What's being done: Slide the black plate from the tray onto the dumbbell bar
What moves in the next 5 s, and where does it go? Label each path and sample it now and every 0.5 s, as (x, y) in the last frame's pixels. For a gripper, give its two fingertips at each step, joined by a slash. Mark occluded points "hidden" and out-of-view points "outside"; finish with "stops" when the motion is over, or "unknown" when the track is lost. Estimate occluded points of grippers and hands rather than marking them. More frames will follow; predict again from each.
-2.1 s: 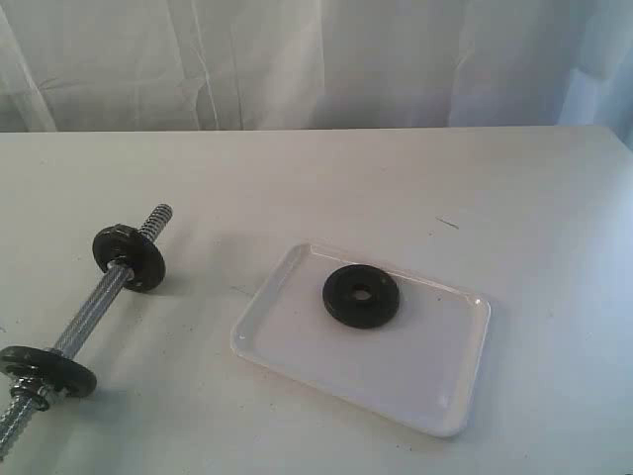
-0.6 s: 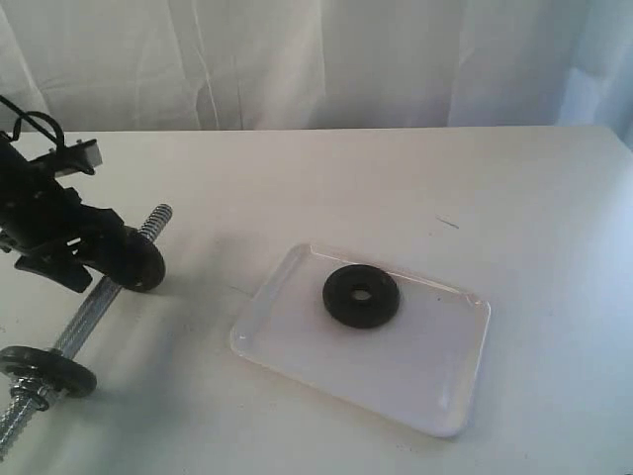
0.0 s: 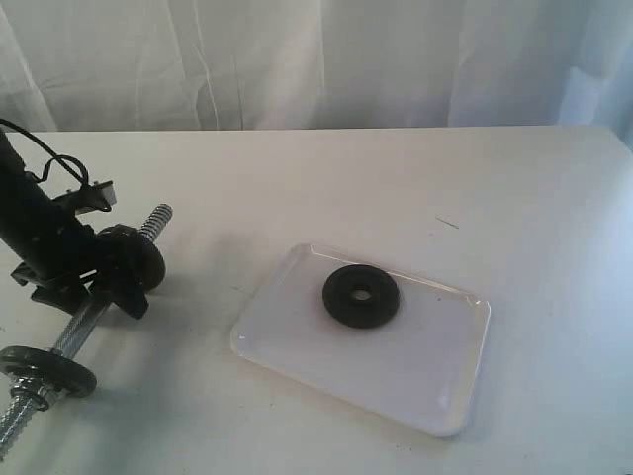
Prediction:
chrome dumbbell bar with black plates: (89, 315) (89, 315) (96, 315) (106, 287) (107, 285) (120, 304) (150, 342) (159, 348) (152, 347) (142, 350) (133, 353)
robot's left gripper: (91, 323)/(146, 312) (113, 322)/(145, 313) (127, 320)/(149, 315) (143, 274)/(161, 273) (146, 268)/(162, 269) (157, 294)/(169, 295) (212, 338)/(220, 346) (203, 332)/(215, 343) (201, 331)/(214, 342) (183, 337)/(197, 349) (177, 339)/(192, 351)
robot's right gripper: outside outside outside outside outside outside outside (624, 135)/(624, 135) (423, 159)/(475, 159) (361, 237)/(432, 232) (339, 229)/(414, 232)

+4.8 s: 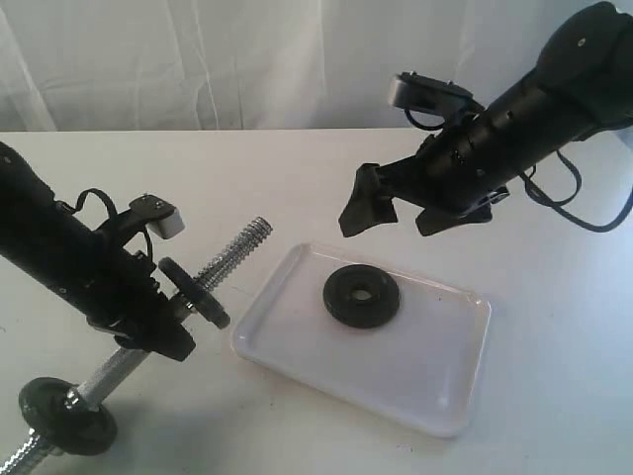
black weight plate: (361, 296) (361, 296) (361, 296) (361, 296) (361, 296) (361, 296) (360, 296) (357, 295) (355, 295) (354, 296) (385, 299)
robot's right gripper: (344, 231)/(417, 232) (319, 245)/(393, 245) (314, 296)/(392, 274) (312, 293)/(390, 276) (315, 298)/(392, 281) (323, 317)/(401, 298) (316, 304)/(394, 291) (308, 297)/(384, 281) (311, 305)/(387, 286) (313, 308)/(383, 292) (336, 300)/(408, 298)

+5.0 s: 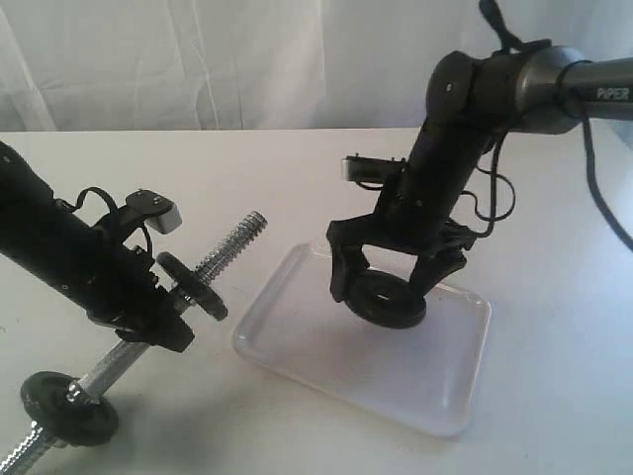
black weight plate: (385, 299) (367, 234) (346, 178) (313, 154) (305, 184) (303, 195) (301, 190) (292, 194) (285, 195) (226, 278) (194, 307)
chrome dumbbell bar with black plates: (133, 346) (132, 339) (132, 332) (141, 320) (145, 318) (149, 317) (154, 318) (160, 315) (166, 309) (138, 333) (116, 338)
robot's left gripper: (175, 331)/(191, 342) (179, 332)/(193, 345) (181, 309)/(193, 325) (192, 298)/(203, 315) (194, 296)/(205, 313) (201, 295)/(211, 312) (207, 297)/(215, 315) (214, 301)/(219, 321) (222, 287)/(229, 306) (205, 307)/(208, 330) (149, 340)/(142, 370)
robot's right gripper: (336, 300)/(408, 298) (317, 205)/(371, 240) (310, 145)/(353, 197) (279, 105)/(327, 164) (264, 155)/(317, 204) (260, 153)/(310, 201) (261, 154)/(310, 200) (255, 156)/(303, 202) (242, 158)/(291, 197) (233, 140)/(285, 188) (287, 75)/(287, 76)

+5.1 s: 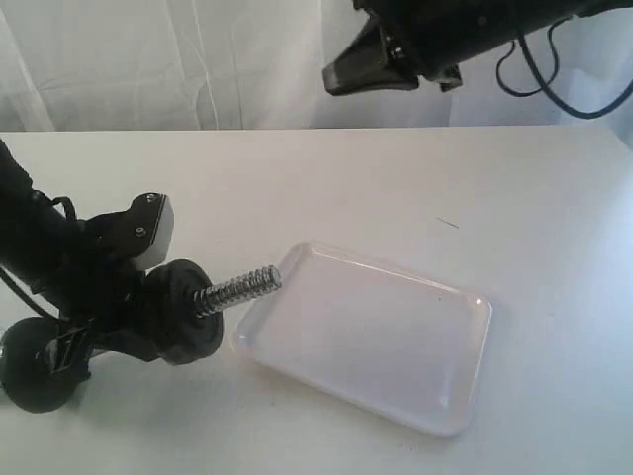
black weight plate: (190, 309) (206, 228) (200, 178) (209, 174) (232, 189) (240, 206) (244, 220) (245, 228) (245, 228) (276, 230) (281, 230)
chrome dumbbell bar with black plates: (113, 337) (136, 283) (156, 254) (182, 249) (197, 258) (199, 269) (198, 275) (196, 278) (198, 279) (233, 282) (243, 283)
white plastic tray: (365, 337) (365, 337) (365, 337) (365, 337) (365, 337) (365, 337) (365, 337) (365, 337) (365, 337) (378, 349) (381, 351)
robot's left gripper: (162, 327)/(158, 356) (182, 250)/(195, 269) (184, 205)/(207, 204) (208, 215)/(230, 213) (221, 222)/(243, 222) (229, 239)/(250, 239) (230, 257)/(251, 257) (227, 256)/(248, 256) (231, 257)/(252, 256) (250, 231)/(273, 224) (256, 233)/(259, 232)
robot's right gripper: (324, 88)/(324, 88) (395, 143)/(395, 143) (430, 157)/(430, 157) (518, 190)/(518, 190) (552, 179)/(552, 179) (551, 204)/(551, 204) (551, 214)/(551, 214) stops

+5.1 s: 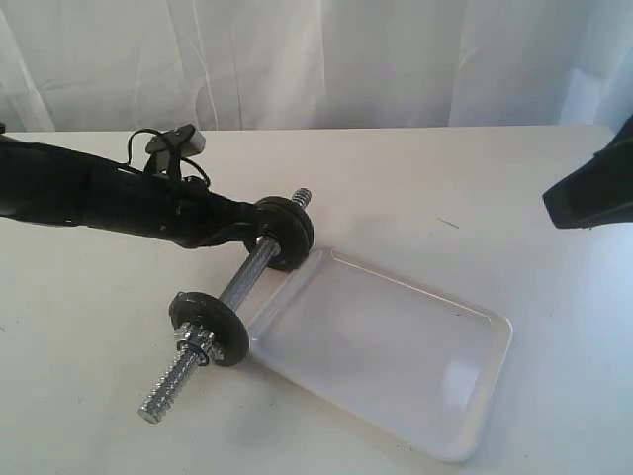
robot's left gripper: (256, 235)/(258, 234) (210, 84)/(213, 84) (101, 113)/(105, 114) (83, 129)/(87, 130) (21, 155)/(25, 156) outside outside outside outside stops
robot's right gripper: (551, 214)/(552, 214) (606, 182)/(606, 182) (615, 243)/(616, 243) (615, 244)/(616, 244) (615, 244)/(616, 244) (615, 244)/(616, 244) (615, 244)/(616, 244) (615, 244)/(616, 244) (615, 244)/(616, 244) (615, 244)/(616, 244) outside

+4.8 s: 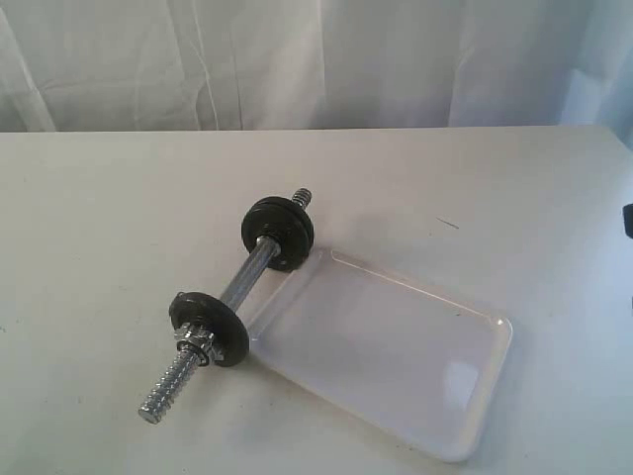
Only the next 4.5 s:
robot's right gripper: (629, 224)/(629, 224) (630, 364)/(631, 364) (622, 392)/(622, 392) outside stops

